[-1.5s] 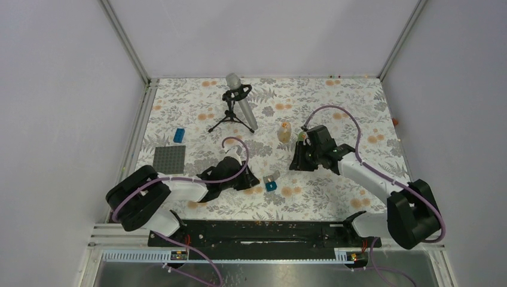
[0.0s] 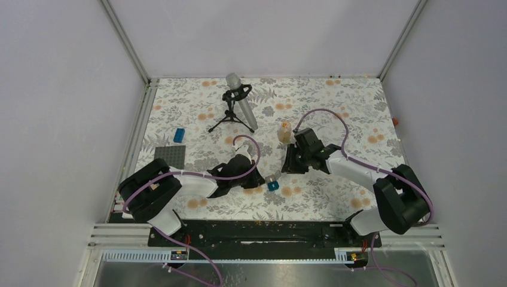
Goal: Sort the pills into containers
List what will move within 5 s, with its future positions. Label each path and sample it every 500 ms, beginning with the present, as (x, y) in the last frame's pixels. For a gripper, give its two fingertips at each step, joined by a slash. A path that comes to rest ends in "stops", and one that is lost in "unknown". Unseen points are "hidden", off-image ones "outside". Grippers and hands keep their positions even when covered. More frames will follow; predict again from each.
robot's right gripper: (282, 171)/(287, 171) (280, 169)/(284, 170) (279, 172)/(280, 172) (275, 174)/(277, 174) (271, 175)/(275, 175) (269, 177)/(275, 177) (271, 176)/(274, 176) (273, 171)/(277, 171) (275, 174)/(280, 174) (275, 177)/(279, 177) (274, 177)/(278, 177)

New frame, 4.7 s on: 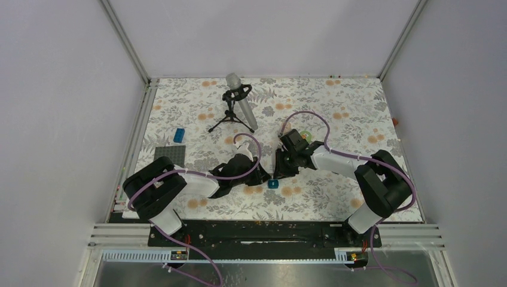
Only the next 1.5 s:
robot's left gripper: (268, 177)/(270, 177) (268, 176)/(269, 176) (260, 167)/(268, 167) (226, 149)/(248, 148)
robot's right gripper: (274, 177)/(278, 177) (274, 177)/(277, 177) (274, 168)/(281, 169) (311, 147)/(335, 149)

